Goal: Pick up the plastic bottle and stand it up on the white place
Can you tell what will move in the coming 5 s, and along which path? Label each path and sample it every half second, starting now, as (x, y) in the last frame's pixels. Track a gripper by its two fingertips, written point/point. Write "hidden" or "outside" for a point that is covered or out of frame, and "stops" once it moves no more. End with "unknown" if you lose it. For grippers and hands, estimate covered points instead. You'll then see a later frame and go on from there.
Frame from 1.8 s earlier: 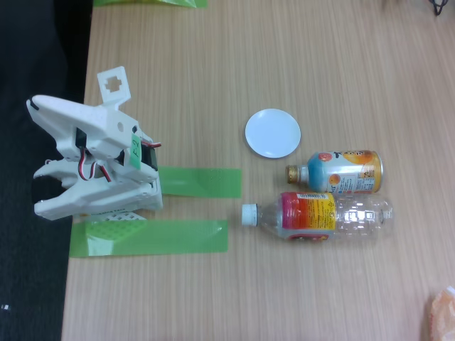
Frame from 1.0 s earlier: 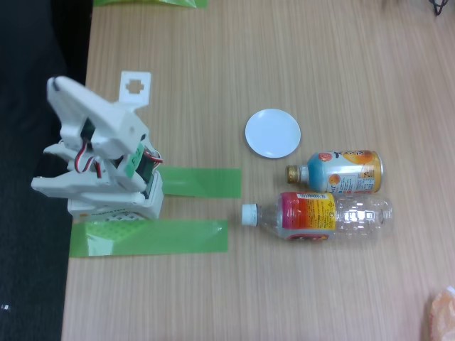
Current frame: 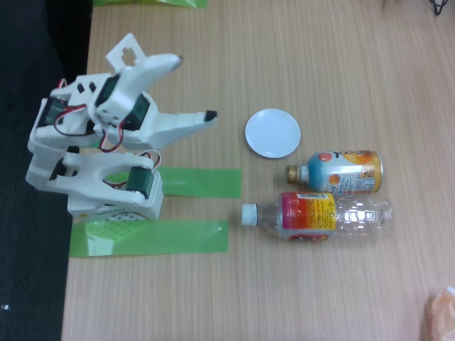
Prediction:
gripper: (217, 112)/(201, 67) (272, 194)/(294, 160) (276, 206)/(292, 170) (242, 179)/(247, 146) (252, 181)/(257, 148) (239, 188)/(241, 157) (262, 183)/(264, 151) (279, 208)/(272, 179) (273, 244)/(270, 215) (268, 245)/(265, 216) (267, 235)/(262, 207)

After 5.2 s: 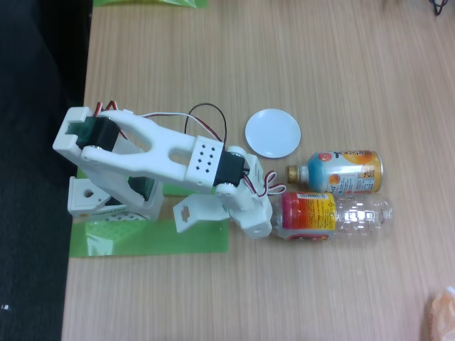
gripper: (267, 233)/(262, 205) (259, 225)/(253, 199) (264, 227)/(257, 201) (260, 229)/(253, 202) (260, 229)/(256, 212) (260, 229)/(256, 212) (270, 228)/(266, 211) (261, 231)/(258, 213) (255, 231)/(252, 214) (259, 233)/(255, 214) (258, 233)/(253, 207)

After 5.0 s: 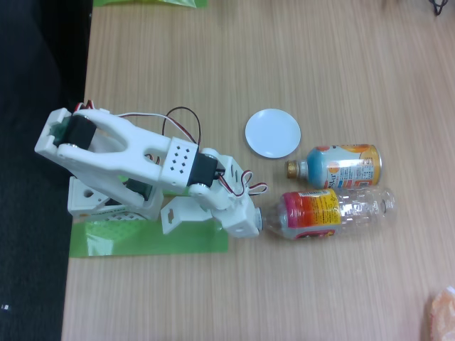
clear plastic bottle with red and yellow label: (324, 212) (324, 212) (323, 211) (325, 210) (332, 205) (356, 183) (366, 123) (357, 90) (345, 84) (333, 65) (320, 59)
gripper: (258, 233)/(253, 207) (261, 234)/(256, 209) (260, 230)/(255, 205) (260, 230)/(258, 218) (268, 229)/(265, 218) (286, 220)/(284, 208) (291, 159)/(288, 147) (276, 139)/(272, 125) (267, 131)/(264, 115) (243, 76)/(236, 60) (229, 58)/(220, 42)

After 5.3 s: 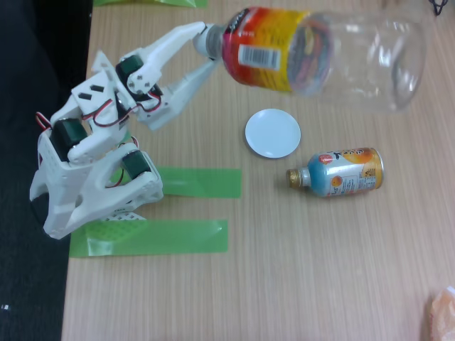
clear plastic bottle with red and yellow label: (312, 55) (289, 121) (237, 74) (233, 80) (230, 84) (228, 79) (226, 74) (238, 71) (249, 68) (248, 72) (255, 83)
gripper: (218, 50)/(209, 34) (198, 71)/(196, 59) (148, 46)/(147, 37) (152, 47)/(154, 39) (156, 49)/(161, 41) (147, 42)/(152, 33) (158, 29)/(165, 19) (203, 33)/(213, 27) (209, 14)/(219, 9) (210, 7)/(220, 4) (235, 28)/(245, 27)

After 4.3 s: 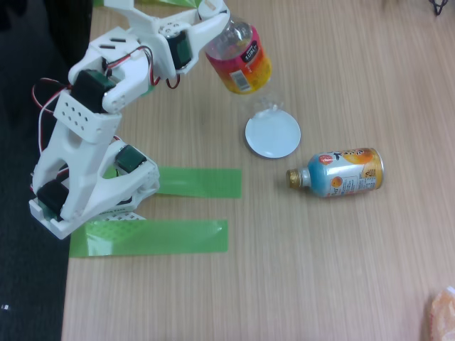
clear plastic bottle with red and yellow label: (245, 67) (252, 79) (258, 91) (265, 98) (274, 87) (272, 87) (270, 91) (275, 107) (275, 105) (276, 101) (273, 95)
gripper: (209, 13)/(219, 9) (216, 11)/(226, 8) (241, 34)/(251, 33) (243, 45)/(253, 44) (247, 34)/(257, 33) (247, 34)/(257, 33) (256, 45)/(266, 47) (261, 57)/(271, 59) (261, 56)/(271, 58) (261, 51)/(271, 54) (244, 34)/(254, 36)

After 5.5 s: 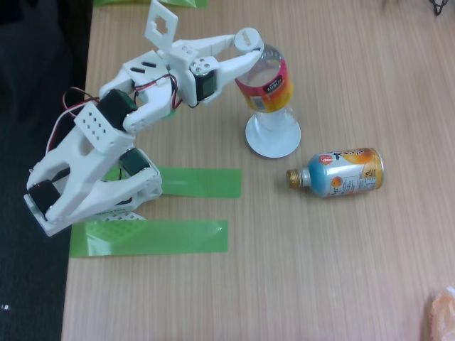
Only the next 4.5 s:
clear plastic bottle with red and yellow label: (267, 86) (272, 99) (267, 107) (267, 106) (268, 104) (268, 103) (267, 102) (265, 100) (269, 103) (279, 101)
gripper: (244, 40)/(254, 42) (251, 51)/(261, 53) (250, 62)/(260, 64) (256, 59)/(266, 61) (257, 55)/(268, 57) (242, 40)/(253, 41) (243, 41)/(254, 41) (252, 51)/(263, 52) (253, 58)/(270, 60) (253, 59)/(270, 62)

